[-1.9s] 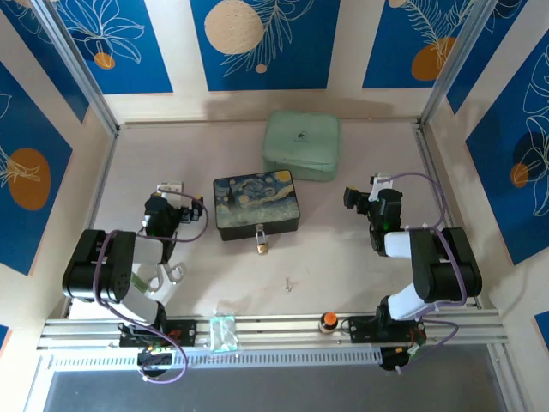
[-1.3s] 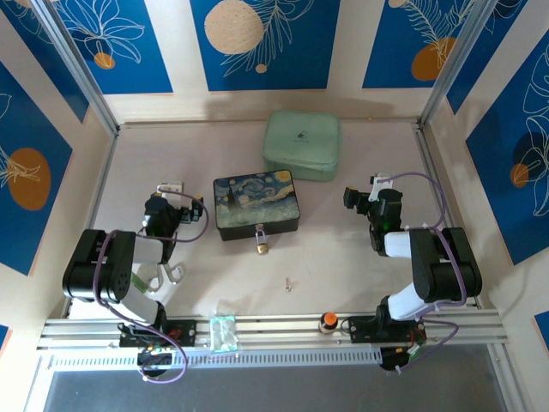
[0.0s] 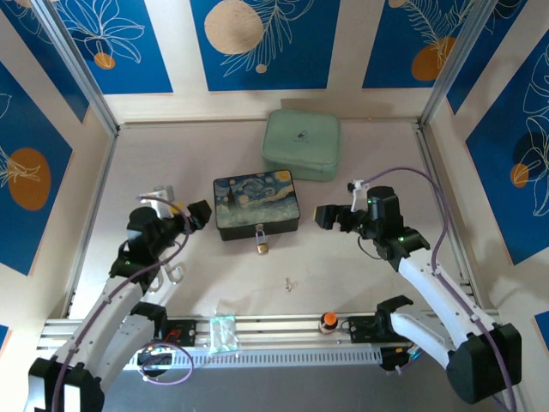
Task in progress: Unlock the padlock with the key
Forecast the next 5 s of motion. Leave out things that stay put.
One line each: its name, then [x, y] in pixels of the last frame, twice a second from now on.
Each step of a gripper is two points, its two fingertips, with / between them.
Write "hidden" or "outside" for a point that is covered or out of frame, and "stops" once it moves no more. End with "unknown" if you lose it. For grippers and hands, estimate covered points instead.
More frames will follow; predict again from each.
small metal key: [288, 285] [288, 285] hidden hidden hidden [282, 279] [277, 264] [274, 260] [272, 258] [268, 251] [271, 251]
robot's left gripper: [182, 205]/[206, 201] [224, 240]/[248, 241] [226, 249]/[250, 248] [224, 252]/[248, 250] [223, 253]/[247, 251] [234, 253]/[256, 253] [258, 255]/[274, 257] [263, 251]/[270, 251] [269, 250]/[270, 250] [267, 244]/[268, 244] [270, 241]/[270, 241]
robot's right gripper: [319, 210]/[344, 208] [285, 264]/[311, 260] [283, 287]/[301, 284] [284, 287]/[296, 285] [292, 285]/[293, 284] [290, 281]/[290, 281] [280, 261]/[280, 261] [278, 262]/[278, 262] [277, 261]/[277, 261] [277, 248]/[298, 248] [283, 250]/[289, 246]

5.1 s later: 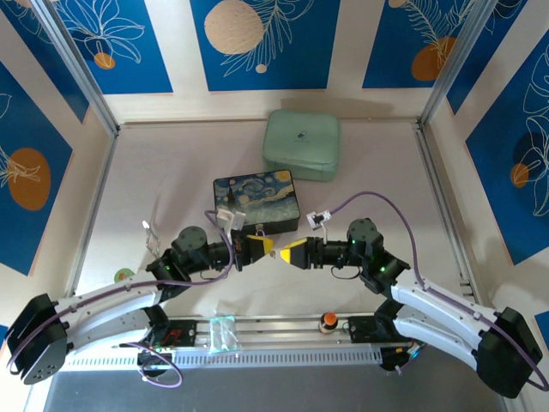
small metal key: [272, 252] [271, 252] [269, 249] [266, 248] [264, 248] [261, 247] [261, 246] [260, 246] [266, 250] [273, 251] [282, 252]
robot's left gripper: [271, 242]/[271, 242] [272, 239]/[272, 240] [270, 236]/[270, 236] [268, 235]/[268, 235] [266, 234]/[267, 234] [262, 231]/[262, 231] [262, 231]/[262, 231] [261, 230]/[261, 230] [239, 231]/[255, 233] [241, 255]/[263, 257] [254, 247]/[273, 252]
robot's right gripper: [281, 252]/[285, 247] [273, 253]/[275, 251] [271, 246]/[272, 245] [270, 246]/[270, 246] [268, 246]/[268, 246] [264, 249]/[265, 247] [263, 245]/[264, 244] [263, 244]/[263, 244] [267, 250]/[267, 250] [287, 253]/[287, 253] [291, 256]/[291, 256]

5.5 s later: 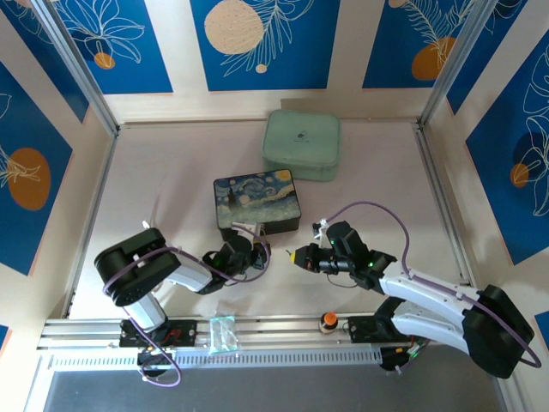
small metal key: [290, 253] [283, 255] [274, 256] [271, 253] [269, 251] [269, 248] stops
brass padlock: [262, 243] [262, 242] [261, 242] [259, 239] [257, 235] stops
robot's left gripper: [265, 245]/[269, 245] [266, 245]/[267, 245] [264, 243]/[265, 243] [263, 241]/[263, 241] [261, 237]/[262, 237] stops
robot's right gripper: [294, 257]/[294, 257] [289, 260]/[289, 260] [275, 258]/[275, 258] [273, 257]/[273, 257] [271, 251]/[271, 251] stops

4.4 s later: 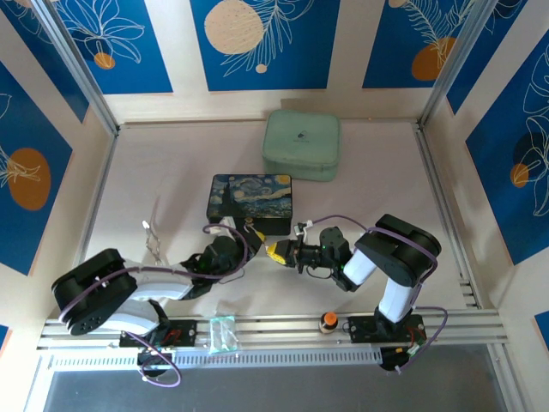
robot's right gripper: [269, 249]/[269, 249] [269, 248]/[269, 248] [273, 245]/[273, 245] [276, 242]/[276, 242] [276, 240]/[276, 240] [273, 240]/[273, 240] [271, 236]/[275, 246] [287, 247]/[297, 252] [282, 255]/[294, 244] [268, 258]/[274, 248] [266, 259]/[269, 253]

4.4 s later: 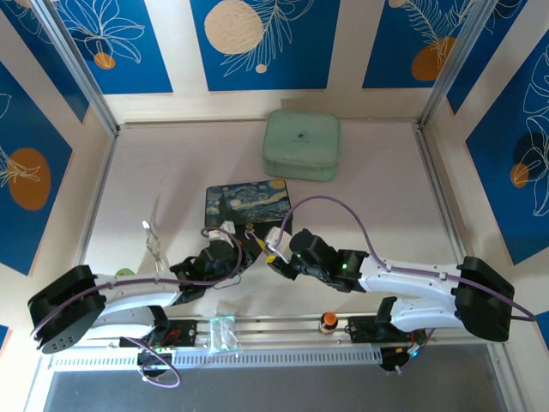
small metal key: [268, 252] hidden hidden hidden hidden [269, 251] [269, 254] [266, 262] [262, 269] [259, 271] hidden
brass padlock: [258, 241] [258, 241] [258, 241] [257, 240] [258, 239] [259, 239] [262, 243] [257, 250] [254, 257] [252, 259] hidden
robot's left gripper: [261, 245]/[261, 244] [261, 246]/[261, 245] [259, 245]/[259, 244] [259, 246]/[260, 245] [259, 246]/[259, 245] [263, 243]/[264, 242] [265, 247]/[266, 246] [263, 250]/[264, 250] [258, 262]/[258, 261] [250, 263]/[251, 262] [241, 261]/[243, 261]
robot's right gripper: [271, 257]/[277, 247] [267, 262]/[271, 252] [266, 251]/[266, 251] [268, 256]/[271, 251] [267, 253]/[268, 253] [272, 251]/[272, 251] [275, 256]/[275, 256] [278, 255]/[281, 253] [289, 249]/[295, 246] [286, 215]/[295, 213] [256, 220]/[267, 216]

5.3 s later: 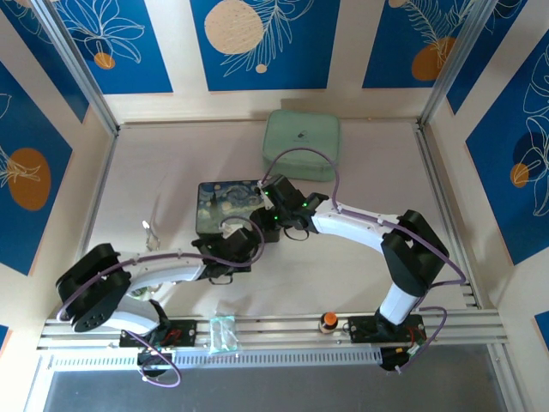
robot's left gripper: [238, 259]/[241, 258] [238, 257]/[241, 257] [231, 260]/[234, 260] [228, 260]/[234, 261] [230, 264]/[237, 266] [231, 269]/[239, 272] [240, 267]/[250, 271] [219, 240]/[251, 243] [185, 229]/[214, 221] [174, 221]/[205, 213] [176, 222]/[206, 215]
robot's right gripper: [256, 222]/[265, 218] [257, 218]/[267, 216] [258, 219]/[267, 217] [256, 219]/[266, 218] [254, 218]/[264, 217] [253, 218]/[263, 217] [253, 217]/[262, 216] [257, 214]/[283, 210] [248, 256]/[271, 249] [236, 264]/[252, 260] [232, 260]/[244, 256]

